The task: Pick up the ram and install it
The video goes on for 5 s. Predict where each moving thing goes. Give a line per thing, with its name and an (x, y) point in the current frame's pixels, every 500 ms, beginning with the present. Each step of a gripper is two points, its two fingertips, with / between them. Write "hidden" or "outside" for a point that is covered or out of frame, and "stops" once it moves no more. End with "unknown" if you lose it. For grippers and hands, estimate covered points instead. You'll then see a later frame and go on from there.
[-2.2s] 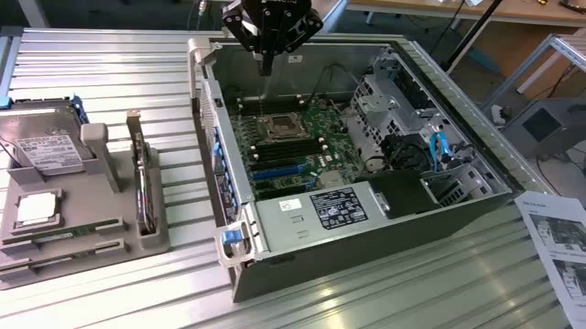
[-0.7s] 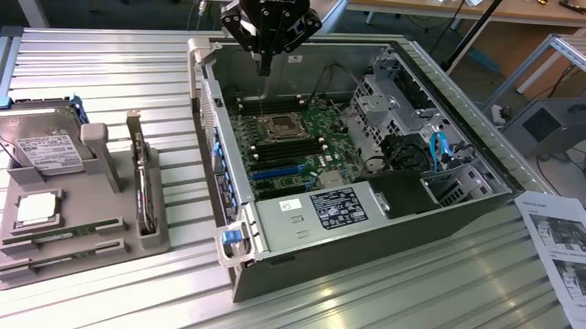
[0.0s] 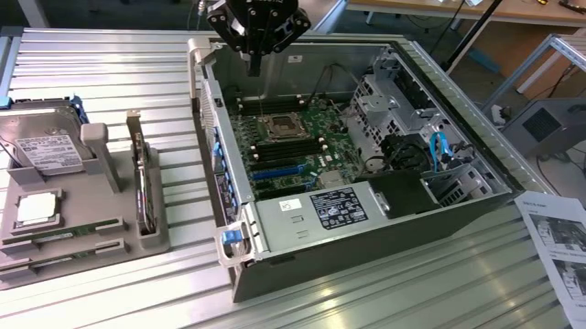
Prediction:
gripper: (254, 79)/(253, 79) (248, 79)/(247, 79) (241, 80)/(240, 80) (234, 80)/(234, 80) (224, 81)/(223, 81) (212, 82)/(212, 82) (201, 83)/(200, 83) (186, 84)/(185, 84) (175, 85)/(175, 85) (167, 86)/(166, 86) (158, 86)/(158, 86)

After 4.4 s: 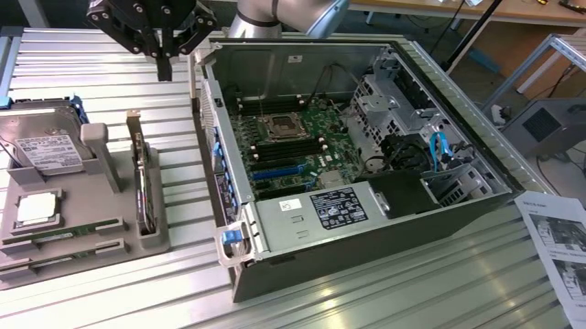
gripper: (169, 86)/(168, 86) (160, 86)/(159, 86) (151, 87)/(151, 87) (145, 88)/(144, 88) (135, 89)/(134, 89) (120, 90)/(119, 90) (109, 91)/(109, 91) (97, 92)/(96, 92) (82, 93)/(82, 93) (68, 94)/(68, 94) (57, 95)/(57, 95)

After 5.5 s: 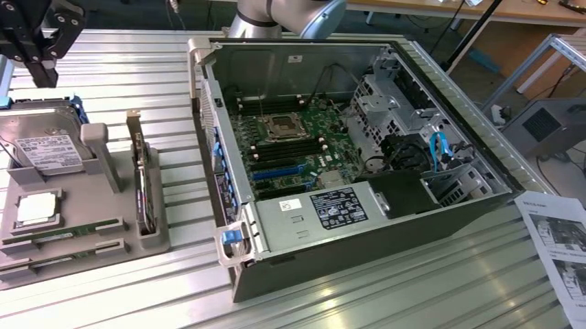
gripper: (57, 96)/(57, 96) (56, 102)/(55, 102) (54, 108)/(53, 108) (52, 114)/(51, 114) (49, 120)/(49, 120) (47, 127)/(46, 127) (45, 134)/(44, 134) (45, 135)/(44, 135) (45, 136)/(44, 136) (45, 139)/(44, 139) (45, 142)/(45, 142)

